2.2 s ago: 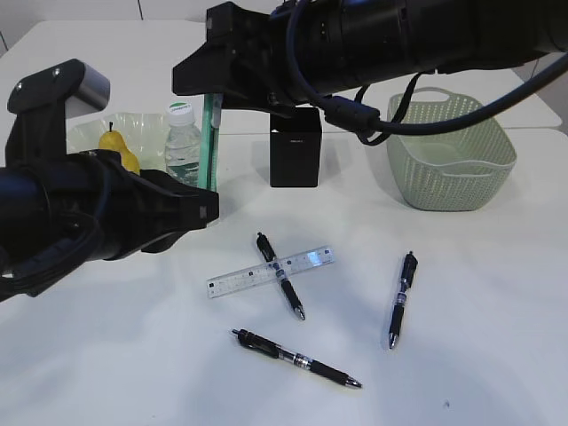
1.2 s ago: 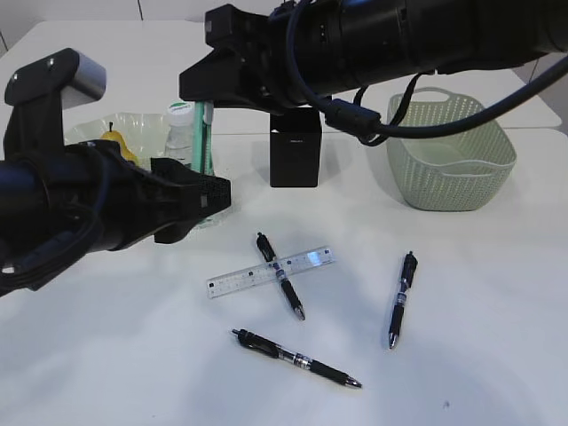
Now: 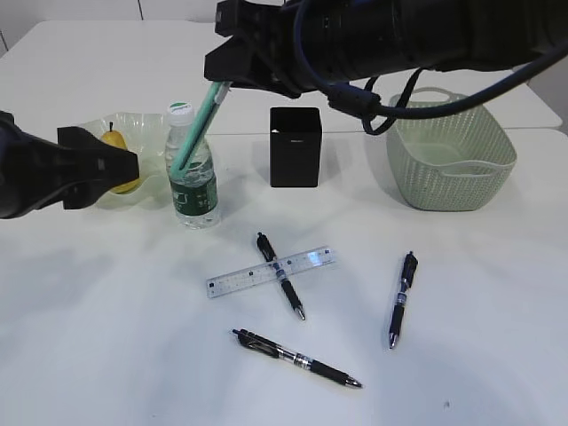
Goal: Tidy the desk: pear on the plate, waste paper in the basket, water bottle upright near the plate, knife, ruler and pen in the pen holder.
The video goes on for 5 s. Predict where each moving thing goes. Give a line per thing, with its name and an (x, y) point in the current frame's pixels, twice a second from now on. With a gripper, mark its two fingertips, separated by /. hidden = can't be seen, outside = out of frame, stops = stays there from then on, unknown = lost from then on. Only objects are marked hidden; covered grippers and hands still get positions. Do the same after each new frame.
green utility knife: (201, 125) (234, 111) (319, 84) (331, 94) (314, 72) (311, 99) (307, 113) (305, 133) (300, 138) stops
robot's left gripper: (89, 172)/(134, 167) (14, 199)/(60, 189) outside/(19, 229) outside outside outside outside outside outside outside outside
robot's right gripper: (208, 68)/(218, 72) (246, 55)/(256, 59) (346, 31)/(354, 36) (345, 53)/(352, 57) (327, 32)/(334, 35) (323, 70)/(329, 74) (321, 79)/(327, 82) (312, 80)/(326, 86) (304, 88)/(318, 94) (327, 92)/(343, 93) (359, 70)/(378, 68)

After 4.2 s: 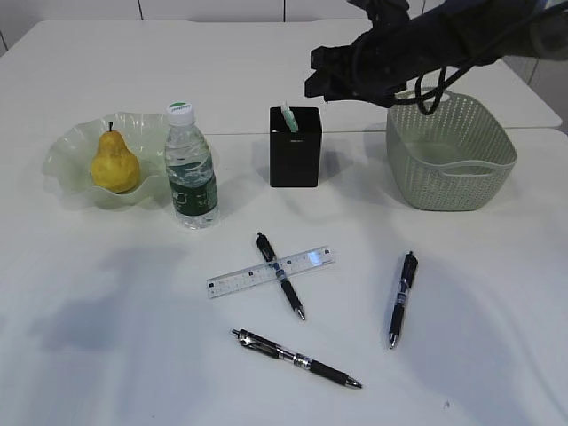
robot's right gripper: (307, 90)/(322, 93) (341, 84)/(357, 83) (368, 90)/(387, 87) (313, 183)/(320, 163) (291, 200)/(291, 180) (251, 226)/(246, 202) (251, 269)/(244, 245) (253, 284)/(247, 261) (253, 284)/(247, 261) (254, 290)/(248, 267) (253, 290)/(248, 268)

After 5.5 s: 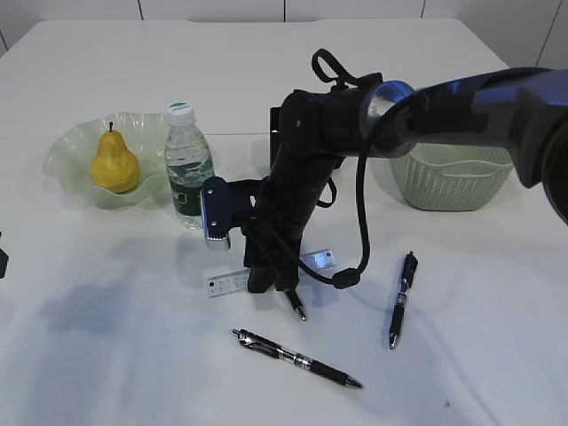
clear plastic ruler: (272, 272) (270, 250) (304, 150) (334, 61) (339, 21) (316, 37) (294, 53) (277, 64) (280, 86) (283, 90) (282, 100)
robot's right gripper: (252, 288)/(249, 270) (250, 265)/(246, 246) (279, 165)/(279, 147) (301, 50)/(310, 35) outside (296, 9)/(309, 5) (279, 42)/(291, 37) (263, 50)/(275, 45) (264, 68)/(276, 63) (266, 75)/(278, 70) (266, 86)/(278, 82)

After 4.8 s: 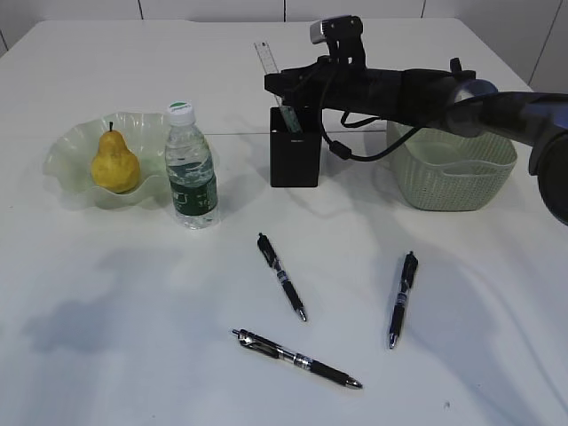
clear plastic ruler: (282, 99) (282, 103) (285, 114) stops
robot's right gripper: (267, 83)/(278, 79) (266, 87)/(279, 83) (264, 88)/(281, 82) (264, 47)/(283, 43) (270, 31)/(290, 30) outside outside (382, 20)/(419, 19) (418, 177)/(456, 173) (416, 213)/(458, 215) (395, 247)/(434, 253)

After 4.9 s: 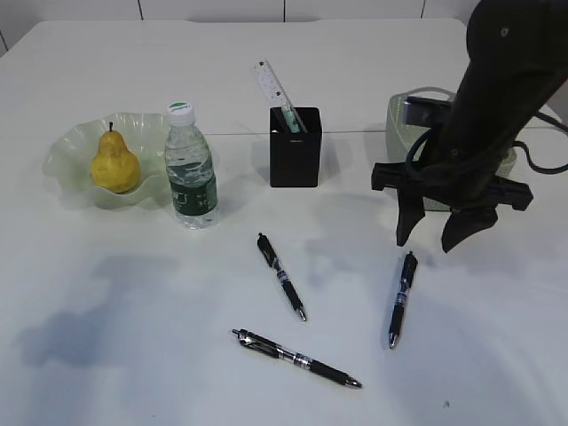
black pen: (403, 299) (403, 299) (403, 299) (403, 299) (403, 299) (403, 299) (402, 299) (404, 300) (403, 267) (398, 216) (380, 164)
robot's right gripper: (399, 240)/(438, 245) (392, 263)/(429, 269) (395, 258)/(430, 267) (388, 273)/(422, 284) (389, 277)/(419, 287) (394, 278)/(422, 286) (398, 277)/(419, 283) (401, 279)/(414, 283) (403, 279)/(411, 281) (398, 225)/(406, 226) (366, 117)/(372, 117)

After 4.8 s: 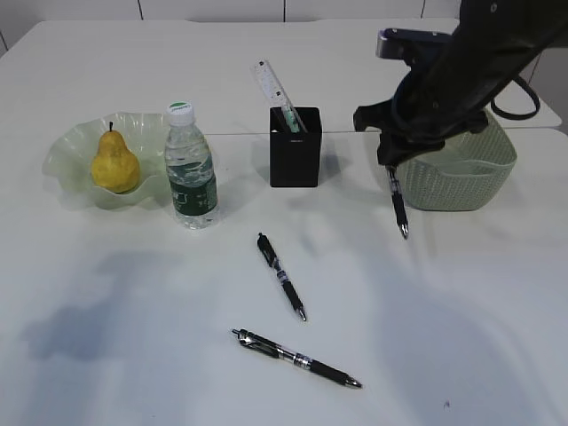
clear plastic ruler: (286, 114) (286, 114) (286, 114) (286, 114) (286, 114) (291, 117) (300, 123) hidden hidden (305, 128) (305, 128)
black pen: (395, 185) (358, 131) (321, 76) (313, 83) (305, 89) (299, 102) (295, 121) (295, 136) stops
robot's right gripper: (382, 156)/(389, 156) (348, 72)/(354, 72) (318, 50)/(324, 50) (304, 33)/(309, 33) (299, 57)/(304, 57) (290, 86)/(295, 84) (285, 91)/(298, 88) (280, 88)/(299, 83) (282, 48)/(302, 44) (296, 41)/(320, 35) (260, 91)/(286, 77)

